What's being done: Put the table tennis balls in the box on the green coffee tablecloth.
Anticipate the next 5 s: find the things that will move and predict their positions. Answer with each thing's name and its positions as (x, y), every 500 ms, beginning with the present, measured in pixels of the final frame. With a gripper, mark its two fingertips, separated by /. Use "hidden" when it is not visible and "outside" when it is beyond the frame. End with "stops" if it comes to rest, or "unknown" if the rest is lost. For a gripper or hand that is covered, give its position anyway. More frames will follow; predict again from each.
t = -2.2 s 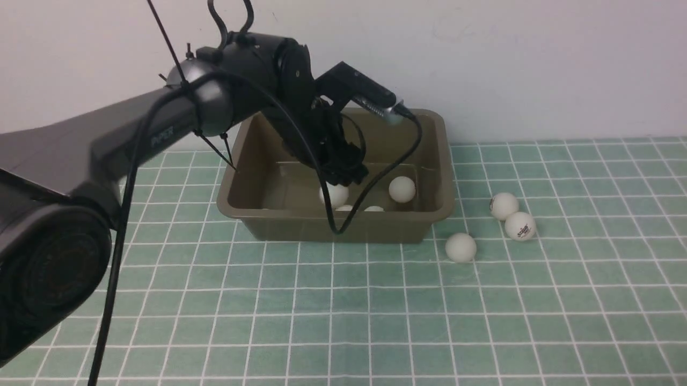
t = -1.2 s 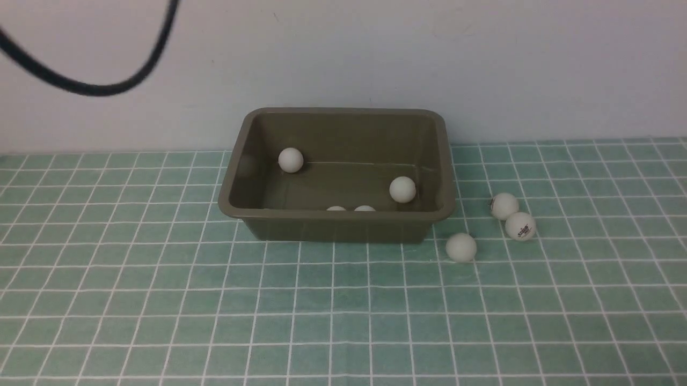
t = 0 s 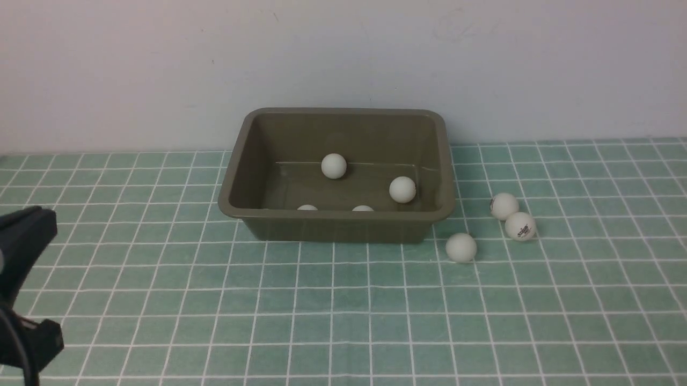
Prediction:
white table tennis ball: (334, 165) (352, 165) (382, 165) (382, 166) (365, 166) (362, 166) (370, 166) (375, 166) (371, 166) stops
white table tennis ball: (505, 206) (505, 206) (505, 206) (505, 206) (505, 206) (505, 206) (506, 205) (509, 198) (464, 163) (419, 161) (405, 174)
white table tennis ball: (401, 189) (401, 189) (401, 189) (401, 189) (401, 189) (401, 189) (401, 189) (401, 189) (401, 189) (401, 189) (377, 184)
robot's left gripper: (37, 195)/(37, 195) (33, 261)/(33, 261) outside outside (5, 370)/(5, 370) stops
robot's right gripper: outside outside outside (583, 127)/(583, 127) (507, 173)/(524, 165) (495, 205)/(523, 193) (490, 212)/(518, 201) (492, 205)/(513, 196) (493, 154)/(516, 145) (395, 159)/(415, 148) (410, 154)/(433, 138)

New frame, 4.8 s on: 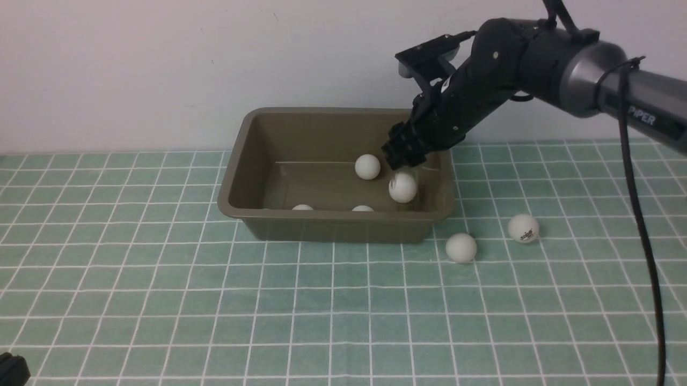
white table tennis ball: (404, 180) (408, 164) stops
white table tennis ball: (523, 228) (523, 228) (523, 228) (523, 228) hidden hidden hidden (359, 187) stops
white table tennis ball: (401, 189) (339, 178) (301, 172) (295, 194) (298, 200) (306, 197) (318, 197) (325, 202) (327, 204) stops
robot's right gripper: (391, 161)/(413, 148) (486, 105)/(515, 88) (521, 198)/(551, 187) (507, 233)/(534, 223) (500, 173)/(524, 165) (376, 164)/(397, 151) (370, 186)/(394, 170) (472, 105)/(502, 84) (521, 182)/(550, 160) (483, 266)/(505, 243) (465, 243)/(486, 223)

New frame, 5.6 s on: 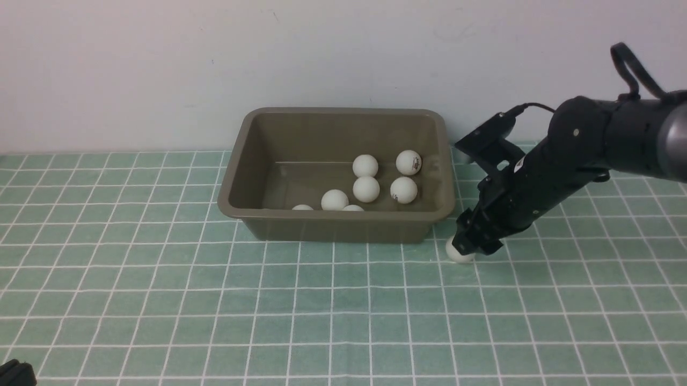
white table tennis ball: (366, 189) (370, 189) (373, 189) (376, 189) (376, 189) (377, 195) (380, 222) stops
white table tennis ball: (460, 248) (464, 228) (468, 196) (471, 164) (396, 122) (380, 174) (374, 181) (375, 187) stops
robot's right gripper: (453, 259)/(473, 240) (455, 259)/(471, 245) (465, 168)/(486, 156) (372, 136)/(390, 123) (365, 174)/(389, 159) (401, 76)/(419, 59) outside outside outside outside outside

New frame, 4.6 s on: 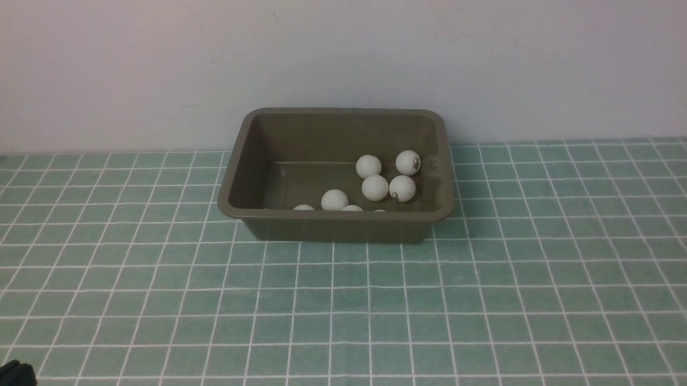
robot's left gripper: (13, 378)/(13, 378) outside outside stops

